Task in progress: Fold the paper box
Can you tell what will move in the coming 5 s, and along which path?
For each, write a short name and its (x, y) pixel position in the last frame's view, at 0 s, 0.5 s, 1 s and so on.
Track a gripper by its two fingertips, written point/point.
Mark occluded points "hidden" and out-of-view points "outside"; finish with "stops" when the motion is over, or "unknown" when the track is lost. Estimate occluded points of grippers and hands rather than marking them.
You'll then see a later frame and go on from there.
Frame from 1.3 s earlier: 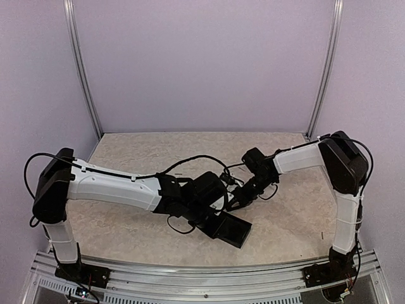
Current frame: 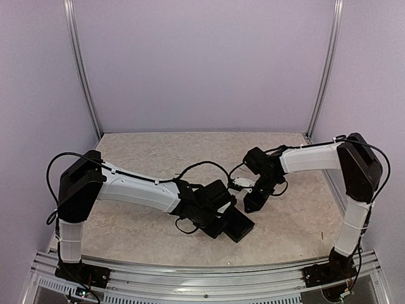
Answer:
robot's left gripper: (218, 230)/(220, 231) (224, 237)/(225, 238) (226, 236)/(227, 237) (214, 233)/(215, 234) (213, 218)/(214, 219) (214, 220)/(215, 221) (219, 225)/(220, 226) (217, 228)/(218, 229) (220, 220)/(221, 221) (219, 227)/(219, 227) (229, 224)/(229, 225)
robot's right gripper: (247, 211)/(250, 208) (259, 223)/(260, 221) (253, 229)/(254, 228) (258, 210)/(259, 209) (235, 203)/(236, 202) (235, 202)/(236, 201) (243, 204)/(245, 203) (241, 210)/(242, 208) (235, 196)/(236, 194) (243, 192)/(245, 190) (245, 202)/(246, 200)

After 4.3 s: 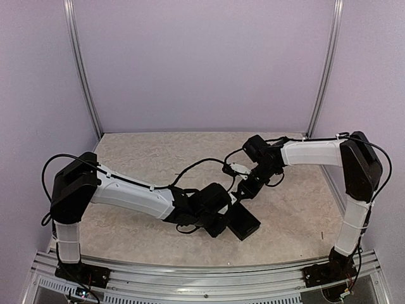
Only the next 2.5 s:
robot's left gripper: (223, 222)/(223, 223) (222, 226)/(223, 226) (234, 227)/(234, 227) (225, 223)/(226, 223) (220, 217)/(220, 217) (224, 218)/(224, 218)
robot's right gripper: (238, 198)/(239, 197) (246, 195)/(247, 193) (244, 209)/(245, 207) (241, 199)/(242, 198) (236, 197)/(237, 196) (230, 197)/(231, 196)

